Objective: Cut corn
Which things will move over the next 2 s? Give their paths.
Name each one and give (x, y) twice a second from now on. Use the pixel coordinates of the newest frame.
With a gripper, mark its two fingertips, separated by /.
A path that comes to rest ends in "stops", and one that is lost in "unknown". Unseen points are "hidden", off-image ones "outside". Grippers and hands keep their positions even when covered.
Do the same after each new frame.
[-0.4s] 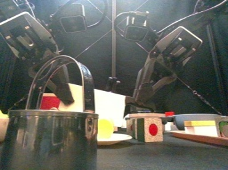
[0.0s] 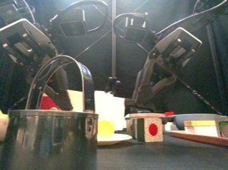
toy cleaver with white blade and black handle: (99, 110) (98, 119) (97, 117) (97, 109) (97, 100)
left gripper: (71, 111)/(69, 108) (68, 120)/(67, 117) (68, 117)/(67, 114) (68, 110)/(67, 107) (68, 102)/(66, 99)
right gripper: (137, 107)/(133, 103) (137, 113)/(133, 109) (137, 112)/(132, 108) (136, 106)/(132, 102) (135, 98)/(131, 94)

